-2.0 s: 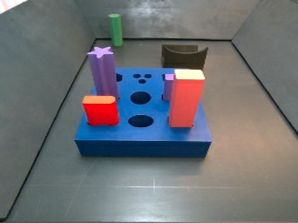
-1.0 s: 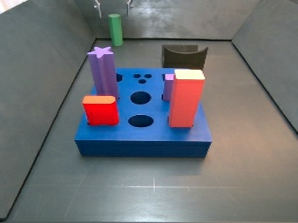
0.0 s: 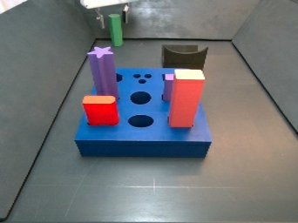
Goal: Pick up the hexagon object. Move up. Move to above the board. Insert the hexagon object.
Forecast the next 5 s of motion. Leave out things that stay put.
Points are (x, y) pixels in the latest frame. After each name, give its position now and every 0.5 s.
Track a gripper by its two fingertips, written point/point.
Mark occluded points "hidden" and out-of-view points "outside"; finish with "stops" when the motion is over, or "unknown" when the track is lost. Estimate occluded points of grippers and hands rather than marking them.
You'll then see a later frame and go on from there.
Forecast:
green hexagonal peg: (116, 30) (115, 30) (113, 30) (113, 24) (112, 18) (109, 10) (102, 0) hidden hidden hidden hidden
gripper: (124, 23)/(105, 28) (119, 27)/(108, 30) (117, 27)/(108, 29) (117, 26)/(108, 28) (116, 18)/(107, 20) (112, 7)/(102, 9) outside outside outside stops

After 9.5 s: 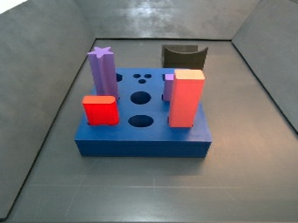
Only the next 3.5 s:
green hexagonal peg: hidden hidden (107, 19) (109, 34) (111, 53) (111, 59) (111, 65) (109, 73)
gripper: outside outside (121, 7)/(101, 6) (120, 33)/(102, 32) (122, 50)/(105, 50) (121, 54)/(105, 54) (121, 62)/(105, 62) (120, 71)/(104, 70)

